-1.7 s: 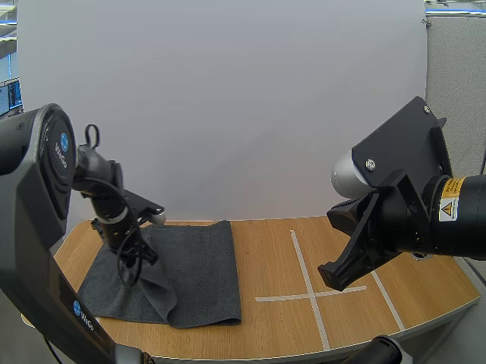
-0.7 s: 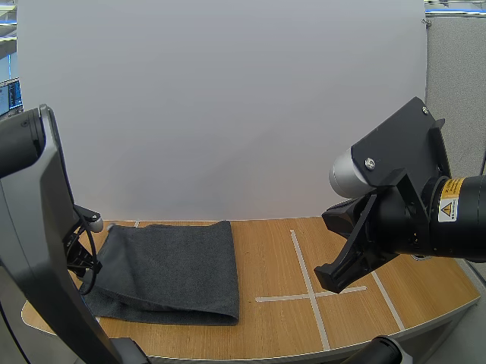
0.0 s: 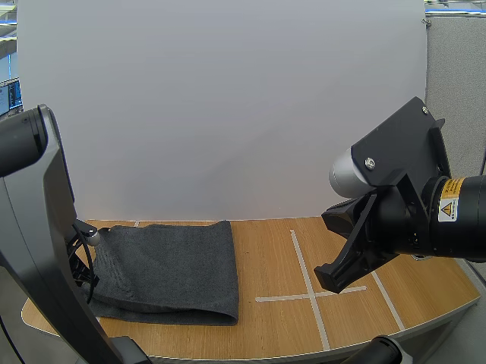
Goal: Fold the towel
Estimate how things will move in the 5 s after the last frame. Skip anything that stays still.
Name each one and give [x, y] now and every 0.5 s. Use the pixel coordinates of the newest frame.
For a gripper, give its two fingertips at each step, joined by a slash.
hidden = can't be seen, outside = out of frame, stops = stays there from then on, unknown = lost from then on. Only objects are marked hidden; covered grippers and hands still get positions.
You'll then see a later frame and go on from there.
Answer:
robot's left gripper: [71, 282]/[75, 284] [64, 277]/[82, 285] [59, 248]/[78, 257] [74, 251]/[93, 257] [68, 239]/[85, 243] [63, 204]/[79, 208] [63, 204]/[79, 208] [71, 202]/[86, 206] [140, 190]/[153, 198] [135, 186]/[150, 191] [83, 160]/[102, 160]
robot's right gripper: [327, 218]/[327, 218] [326, 219]/[326, 219] [307, 227]/[307, 227] [261, 226]/[261, 226] [252, 200]/[252, 200] [249, 197]/[249, 197] stops

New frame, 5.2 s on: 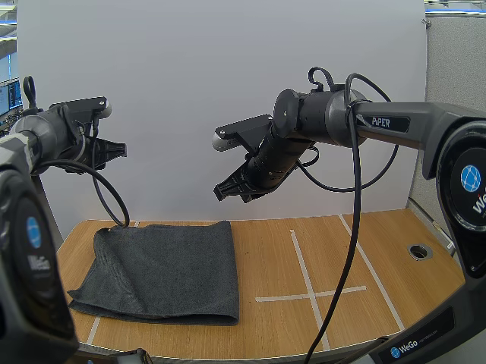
robot's left gripper: [88, 159]/[106, 157] [91, 143]/[110, 140] [72, 157]/[90, 153] [61, 182]/[77, 177] [59, 203]/[74, 199] [54, 211]/[69, 213] [58, 202]/[85, 209] [79, 208]/[103, 214] [87, 215]/[107, 221] [91, 218]/[111, 225] [93, 221]/[112, 228]

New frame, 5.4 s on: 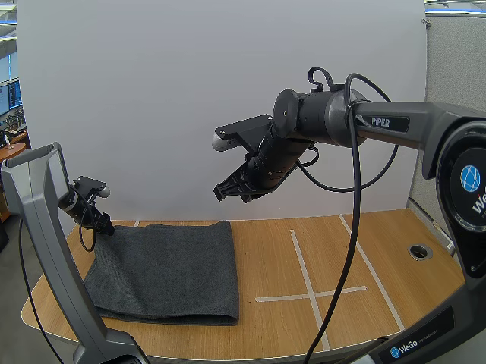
robot's left gripper: [95, 224]/[112, 230] [103, 224]/[104, 225] [104, 221]/[106, 221] [94, 213]/[113, 219] [93, 213]/[112, 220] [95, 220]/[113, 227] [103, 224]/[104, 224] [106, 217]/[106, 217] [121, 211]/[121, 211] [116, 218]/[116, 218] [111, 223]/[116, 224]

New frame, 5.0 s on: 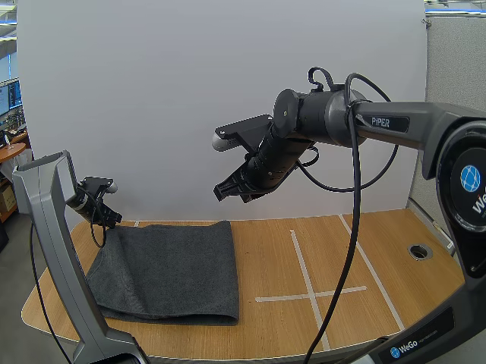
robot's left gripper: [111, 223]/[116, 224] [102, 209]/[121, 213] [87, 179]/[101, 181] [81, 157]/[81, 157] [90, 174]/[90, 174] [101, 233]/[101, 233] [111, 269]/[111, 269] [90, 272]/[90, 272] [94, 291]/[94, 292] [94, 293]/[94, 293] [93, 302]/[93, 302]
robot's right gripper: [246, 197]/[246, 197] [246, 197]/[246, 197] [246, 197]/[246, 197] [246, 197]/[246, 197] [246, 197]/[246, 197] [242, 197]/[242, 197] [238, 202]/[238, 202] [221, 238]/[221, 238] [205, 237]/[205, 237] [203, 256]/[203, 256] [203, 257]/[203, 257]

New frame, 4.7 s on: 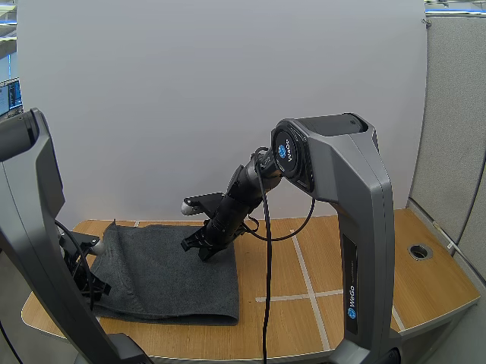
robot's left gripper: [93, 298]/[93, 298] [95, 302]/[95, 302] [95, 302]/[95, 302] [95, 302]/[95, 302] [94, 303]/[94, 303] [82, 310]/[82, 310] [82, 313]/[82, 313] [82, 313]/[82, 313] [82, 311]/[82, 311] [86, 291]/[86, 291] [66, 254]/[89, 257]
robot's right gripper: [203, 257]/[203, 257] [203, 257]/[203, 257] [217, 254]/[217, 254] [240, 244]/[240, 244] [208, 231]/[208, 231] [207, 243]/[207, 243] [234, 237]/[234, 237] [229, 224]/[229, 224] [231, 250]/[231, 250] [225, 243]/[225, 243] [226, 236]/[247, 233]

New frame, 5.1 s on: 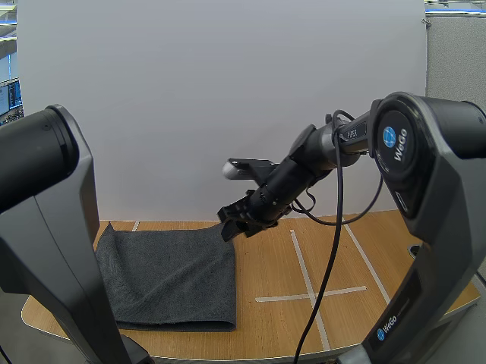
dark gray towel: [160, 279] [160, 279] [160, 279] [160, 279] [160, 279] [160, 279] [160, 280] [187, 279] [221, 279] [228, 279] [228, 279]
robot's left gripper: [66, 253]/[89, 257] [66, 253]/[89, 255] [51, 231]/[76, 235] [51, 232]/[75, 235] [52, 232]/[77, 236] [52, 233]/[76, 237] [51, 234]/[76, 237] [54, 234]/[79, 237] [79, 223]/[103, 226] [120, 238]/[139, 239] [124, 239]/[140, 237]
robot's right gripper: [226, 236]/[250, 235] [223, 257]/[242, 261] [218, 264]/[237, 269] [217, 266]/[235, 271] [239, 257]/[257, 263] [211, 265]/[228, 272] [214, 271]/[222, 273] [253, 270]/[254, 270] [297, 267]/[297, 267] stops

